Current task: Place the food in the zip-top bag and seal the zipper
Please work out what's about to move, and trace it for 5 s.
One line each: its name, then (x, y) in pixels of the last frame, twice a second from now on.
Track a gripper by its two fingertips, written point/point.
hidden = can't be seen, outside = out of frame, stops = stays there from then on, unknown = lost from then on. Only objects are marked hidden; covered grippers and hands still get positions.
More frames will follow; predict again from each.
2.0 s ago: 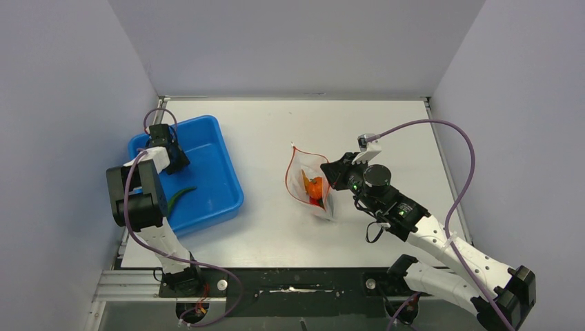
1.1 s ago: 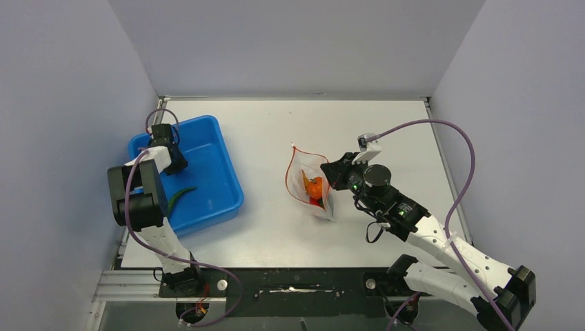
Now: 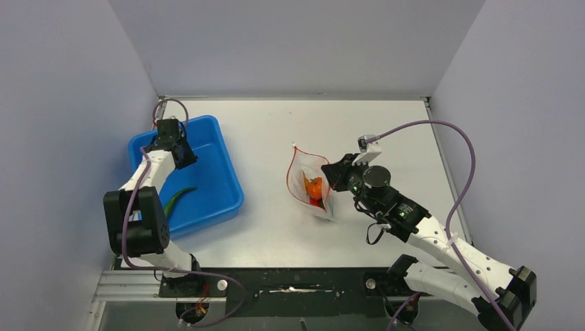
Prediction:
knobbly golden-orange food piece: hidden (191, 141) (215, 145) (244, 148) (270, 157) (284, 167) (289, 172) (298, 186) (303, 192) (308, 195) (315, 200)
robot's left gripper: (189, 163)/(192, 161) (196, 155)/(199, 154) (216, 160)/(219, 159) (245, 165)/(247, 165) (270, 176)/(272, 177) (280, 183)/(282, 183) (283, 184)/(285, 185) (281, 184)/(289, 186) (280, 181)/(289, 183) (268, 164)/(282, 166) (200, 147)/(225, 140)
robot's right gripper: (323, 166)/(324, 166) (318, 166)/(320, 166) (316, 164)/(317, 164) (314, 161)/(315, 161) (312, 160)/(313, 160) (311, 160)/(312, 160) (309, 161)/(310, 161) (308, 160)/(310, 160) (308, 160)/(310, 160) (318, 161)/(320, 161) (321, 165)/(323, 165)

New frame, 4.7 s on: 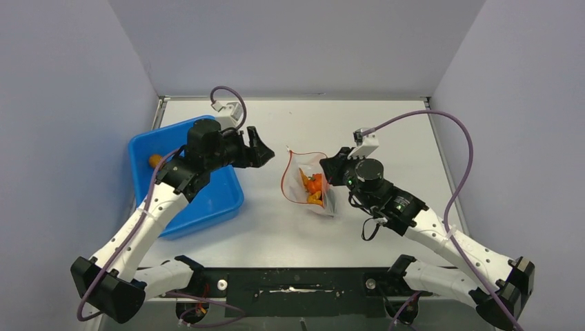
round brown fruit: (157, 162) hidden hidden hidden hidden hidden hidden (173, 146) (189, 147) (219, 147) (260, 158)
robot's left gripper: (255, 152)/(273, 153) (180, 153)/(203, 144) (159, 164)/(178, 156) (149, 166)/(167, 160) (145, 167)/(163, 159) (152, 169)/(167, 162) (156, 168)/(168, 162) (160, 163)/(172, 157) (183, 161)/(195, 156) (213, 154)/(225, 151) (257, 167)/(266, 167)

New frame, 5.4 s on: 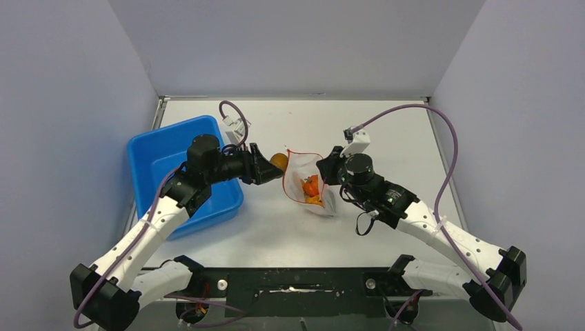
blue plastic bin: (186, 176) (186, 176) (186, 176) (186, 176) (186, 176) (187, 170) (189, 158) (192, 155) (195, 157) stops
clear zip-top bag with red zipper: (309, 184) (309, 183) (309, 184) (310, 184) (311, 185) (315, 185) (321, 184) (325, 183) (325, 180) (328, 180) (331, 182)
knobbly golden-orange food piece: (313, 198) (313, 198) (313, 198) (315, 200) (318, 202) (322, 202) (328, 200) (331, 199) (332, 196) (335, 195) (339, 197)
round brown fruit: (279, 163) (289, 167) (304, 195) (311, 200) (313, 202) (317, 203) (322, 202) (326, 200) (326, 198) (329, 198) (332, 200)
small orange pumpkin: (311, 186) (310, 186) (310, 185) (312, 185) (315, 185) (319, 186) (325, 184) (328, 183) stops
robot's left gripper: (275, 169)/(283, 171) (285, 173)/(292, 176) (286, 175)/(295, 178) (281, 173)/(292, 175) (223, 161)/(241, 157) (222, 170)/(237, 166) (227, 169)/(232, 169) (229, 173)/(234, 175) (229, 173)/(237, 176) (211, 150)/(230, 152) (179, 160)/(198, 159)
robot's right gripper: (318, 163)/(319, 163) (316, 162)/(318, 162) (316, 161)/(318, 161) (316, 161)/(318, 161) (322, 161)/(323, 161) (325, 162)/(327, 162) (332, 161)/(333, 161) (334, 159)/(336, 159) (336, 155)/(337, 155) (337, 156)/(339, 156) (342, 159)/(343, 159)

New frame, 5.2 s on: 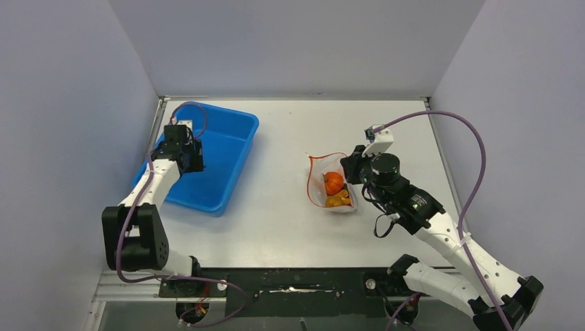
clear zip-top bag with red zipper: (332, 183) (330, 183) (330, 183) (331, 183) (331, 182) (331, 180) (332, 178) (331, 179) (327, 179) (322, 176) (314, 171)
knobbly golden-orange food piece: (340, 198) (339, 198) (340, 198) (340, 198) (339, 197) (339, 195) (340, 193) (340, 194) (335, 195) hidden (320, 185)
round brown fruit: (334, 201) (331, 201) (332, 201) (333, 201) (333, 199) (333, 198) (333, 196) (332, 197) (330, 197) hidden (316, 187)
green chili pepper: (181, 172) (181, 172) (180, 169) (179, 167) (178, 164) (179, 162) (185, 159) (192, 151) (197, 136) (231, 129) (271, 139)
small orange pumpkin: (334, 183) (332, 184) (332, 184) (333, 184) (333, 183) (333, 181) (333, 179) (332, 180) (327, 182) (324, 181) (316, 175)
robot's left gripper: (177, 167)/(196, 167) (171, 181)/(189, 180) (175, 180)/(190, 179) (185, 179)/(190, 178) (169, 171)/(186, 170) (171, 166)/(186, 167) (182, 168)/(190, 168) (191, 160)/(198, 159) (195, 142)/(202, 140) (234, 137)/(240, 136) (272, 148)/(277, 148)
robot's right gripper: (343, 159)/(344, 159) (344, 159)/(345, 159) (344, 159)/(345, 159) (344, 159)/(345, 159) (342, 158)/(343, 158) (344, 156)/(346, 156) (344, 154)/(345, 154) (341, 156)/(342, 156) (329, 156)/(330, 156) (322, 152)/(324, 152) (320, 147)/(321, 147)

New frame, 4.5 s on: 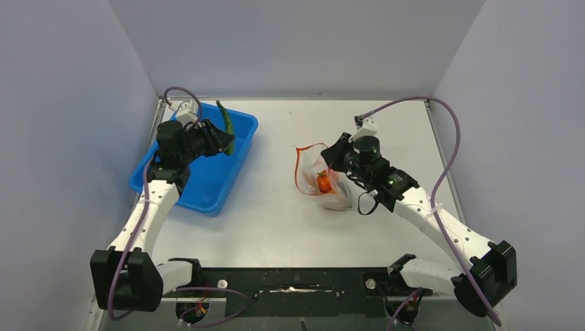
clear zip-top bag with red zipper: (323, 176) (315, 172) (314, 170) (314, 168) (312, 170) (310, 172) (310, 174) (313, 175) (319, 183) (310, 201) (311, 201)
knobbly golden-orange food piece: hidden (320, 185) (319, 183) (319, 182) (318, 183) (317, 186) (316, 189) (318, 191) (325, 198) (314, 216) (314, 215)
round brown fruit: hidden (316, 187) (315, 186) (314, 185) (313, 186) (312, 189) (311, 191) (314, 193) (324, 201) (316, 219) (318, 219)
green chili pepper: (228, 128) (268, 138) (284, 150) (297, 162) (302, 170) (305, 177) (308, 180) (314, 182) (326, 192) (317, 210) (319, 208)
small orange pumpkin: (324, 182) (316, 176) (314, 172) (312, 170) (311, 171) (310, 171) (309, 172) (310, 173) (315, 180) (300, 204) (301, 202)
robot's left gripper: (227, 137)/(233, 136) (269, 146)/(275, 146) (291, 168)/(296, 167) (296, 172)/(301, 169) (302, 182)/(307, 180) (301, 184)/(307, 181) (304, 178)/(312, 174) (295, 164)/(303, 164) (277, 172)/(284, 188) (274, 182)/(278, 200) (271, 181)/(275, 199)
robot's right gripper: (323, 152)/(324, 153) (321, 148)/(322, 148) (317, 143)/(319, 143) (318, 143)/(320, 143) (316, 145)/(317, 146) (309, 151)/(310, 151) (307, 154)/(309, 154) (316, 154)/(317, 154) (323, 160)/(325, 160) (312, 176)/(313, 175) (311, 177)/(312, 176)

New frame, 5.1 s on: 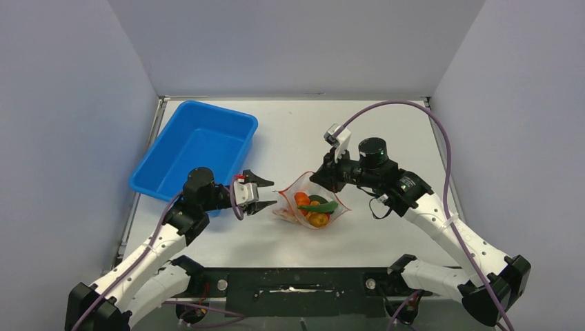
robot's left gripper: (274, 184)/(277, 200) (279, 193)/(279, 195) (277, 193)/(277, 195) (276, 196)/(276, 198) (276, 197)/(276, 198) (276, 197)/(276, 199) (275, 197)/(276, 199) (274, 196)/(275, 198) (275, 197)/(275, 198) (274, 196)/(274, 198) (274, 189)/(275, 202)
robot's right gripper: (311, 177)/(312, 176) (308, 177)/(309, 175) (298, 183)/(304, 170) (279, 194)/(281, 184) (271, 199)/(271, 189) (270, 204)/(271, 190) (271, 199)/(271, 195) (272, 198)/(272, 194) (280, 199)/(280, 195) (285, 197)/(286, 193) (290, 196)/(290, 192)

